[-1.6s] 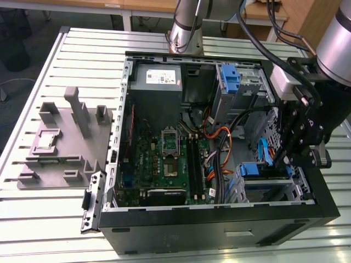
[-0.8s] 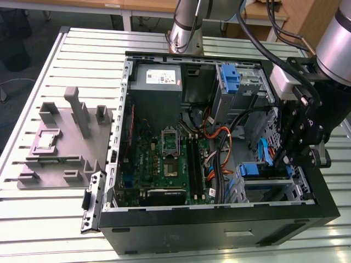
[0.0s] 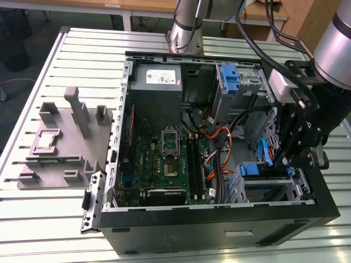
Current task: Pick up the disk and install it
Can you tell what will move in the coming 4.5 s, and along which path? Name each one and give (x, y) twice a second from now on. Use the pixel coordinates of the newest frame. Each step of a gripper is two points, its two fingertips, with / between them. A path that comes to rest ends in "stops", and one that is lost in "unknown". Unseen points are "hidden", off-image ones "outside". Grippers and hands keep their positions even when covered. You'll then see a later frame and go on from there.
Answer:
black robot gripper: (273, 160)/(276, 167) (272, 159)/(276, 168) (272, 159)/(276, 170) (273, 157)/(277, 169) (275, 153)/(280, 165) (277, 150)/(282, 162) stops

